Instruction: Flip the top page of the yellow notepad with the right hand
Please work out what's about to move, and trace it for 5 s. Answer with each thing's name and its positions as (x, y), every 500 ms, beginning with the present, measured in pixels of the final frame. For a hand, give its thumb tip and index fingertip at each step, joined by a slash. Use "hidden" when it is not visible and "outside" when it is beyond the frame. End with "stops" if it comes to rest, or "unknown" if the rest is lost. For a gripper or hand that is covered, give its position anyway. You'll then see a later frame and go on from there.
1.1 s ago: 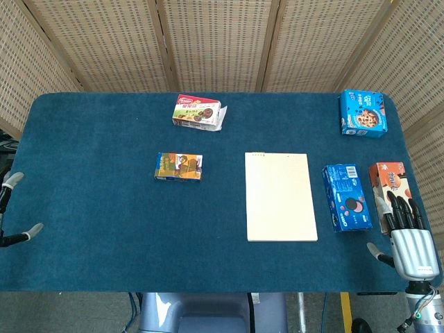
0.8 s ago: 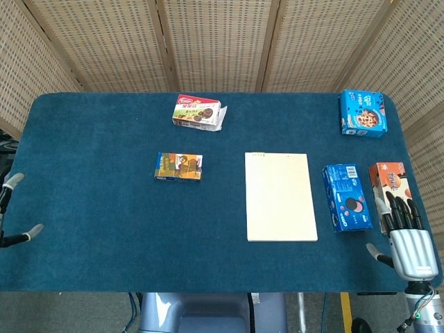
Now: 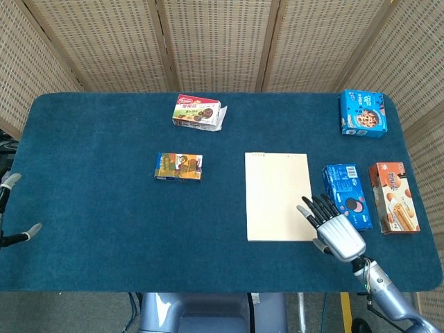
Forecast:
yellow notepad: (280, 197) (280, 197) (279, 197) (279, 196) (279, 196) (276, 192) (271, 186) (268, 184) (269, 189) (273, 207) (278, 228)
left robot hand: (41, 225)/(20, 175) (39, 225)/(17, 176) (37, 224)/(14, 175) (36, 224)/(13, 175) (36, 224)/(12, 174) (36, 224)/(12, 174) (36, 224)/(11, 174) (34, 223)/(9, 174) (35, 223)/(10, 174) (37, 224)/(13, 174) (39, 224)/(16, 175)
right robot hand: (314, 240)/(298, 206) (307, 242)/(287, 214) (306, 240)/(288, 212) (305, 239)/(287, 212) (304, 239)/(287, 212) (302, 231)/(286, 204) (296, 221)/(277, 192) (287, 213)/(274, 193) (287, 216)/(281, 204) (291, 226)/(286, 215) (293, 234)/(290, 226)

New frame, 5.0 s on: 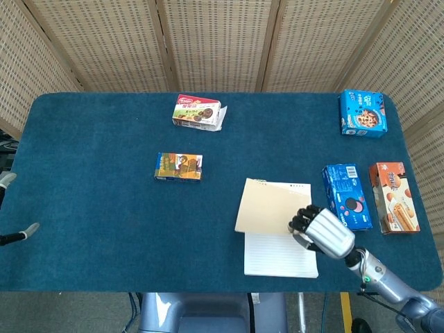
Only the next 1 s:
yellow notepad: (278, 228) (279, 209) (282, 191)
right robot hand: (293, 234)/(290, 226) (293, 153)/(290, 140) (305, 129)/(304, 100)

